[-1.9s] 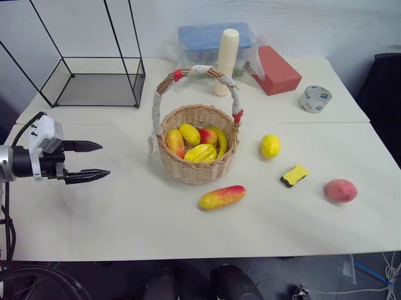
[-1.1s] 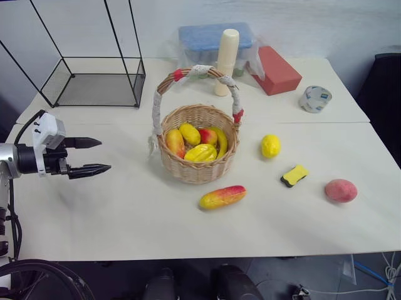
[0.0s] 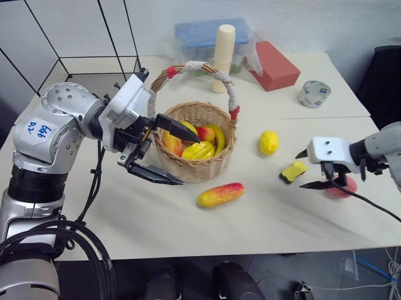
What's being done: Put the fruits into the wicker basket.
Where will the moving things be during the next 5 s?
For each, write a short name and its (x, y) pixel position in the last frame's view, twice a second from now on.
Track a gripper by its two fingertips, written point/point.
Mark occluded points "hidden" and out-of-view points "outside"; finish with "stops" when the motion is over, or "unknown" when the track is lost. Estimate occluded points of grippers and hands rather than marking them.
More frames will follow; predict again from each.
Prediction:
yellow and black eraser: (293, 172) (291, 171) hidden hidden (384, 212) (383, 211) (384, 216) (384, 211) stops
long red-yellow mango: (221, 194) (219, 194) (220, 194) (222, 194) (222, 194) (219, 194) (223, 196) (219, 191) (221, 179) (215, 140) (210, 126)
left gripper: (200, 141)/(184, 183) (199, 139)/(185, 181) (207, 135)/(192, 178) (214, 132)/(198, 176) (214, 128)/(199, 172) (202, 129)/(191, 171) (175, 137)/(166, 176) (174, 145)/(164, 182) (173, 135)/(166, 172) (171, 122)/(167, 159) (175, 116)/(172, 154)
right gripper: (294, 158)/(299, 186) (288, 161)/(291, 181) (334, 172)/(337, 192) (380, 184)/(383, 203) (394, 200)/(391, 210) (385, 183)/(400, 220) (268, 157)/(267, 196) (227, 170)/(227, 199) (230, 170)/(228, 191) (225, 135)/(219, 153) (235, 115)/(224, 143)

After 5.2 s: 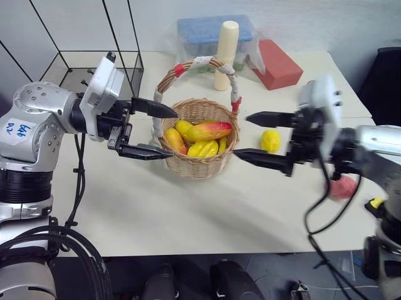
long red-yellow mango: (209, 131) (211, 131) (212, 131) (213, 130) (214, 130) (216, 129) stops
yellow lemon: (271, 141) (271, 142) (272, 142) (255, 143) (235, 144) (216, 146) stops
pink peach: (341, 187) hidden hidden hidden hidden (343, 189) (344, 189) (343, 189) (309, 169) (264, 142) (220, 116)
left gripper: (179, 116)/(175, 154) (189, 121)/(182, 162) (197, 124)/(189, 166) (193, 120)/(186, 161) (187, 115)/(182, 156) (182, 111)/(178, 150) (196, 120)/(189, 159) (208, 127)/(197, 167) (201, 123)/(193, 163) (193, 118)/(188, 157) (184, 113)/(182, 152)
right gripper: (245, 119)/(231, 151) (270, 128)/(257, 142) (274, 140)/(265, 135) (264, 131)/(251, 132) (253, 119)/(237, 127) (243, 107)/(223, 123) (315, 149)/(292, 163) (388, 202)/(358, 208) (340, 173)/(315, 181) (280, 142)/(261, 153) (219, 111)/(206, 125)

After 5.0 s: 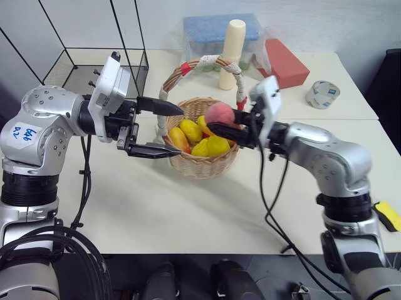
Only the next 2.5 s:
yellow and black eraser: (389, 216) (385, 213) (383, 211) (382, 209) (384, 212) (384, 212)
long red-yellow mango: (218, 129) (215, 129) (213, 128) (214, 127) (248, 130) (350, 144)
yellow lemon: (218, 146) (216, 145) (215, 144) (215, 141) (238, 137) (333, 153)
pink peach: (220, 116) (202, 128) (195, 139) (191, 143) (220, 124) (321, 129)
wicker basket: (202, 129) (200, 129) (199, 129) (200, 128) (236, 123) (337, 133)
left gripper: (184, 113)/(182, 152) (186, 108)/(184, 147) (187, 103)/(186, 143) (190, 98)/(189, 138) (200, 98)/(198, 137) (207, 101)/(202, 140)
right gripper: (219, 111)/(206, 125) (214, 107)/(201, 121) (221, 102)/(210, 111) (232, 97)/(223, 103) (280, 102)/(272, 105) (393, 126)/(387, 128)

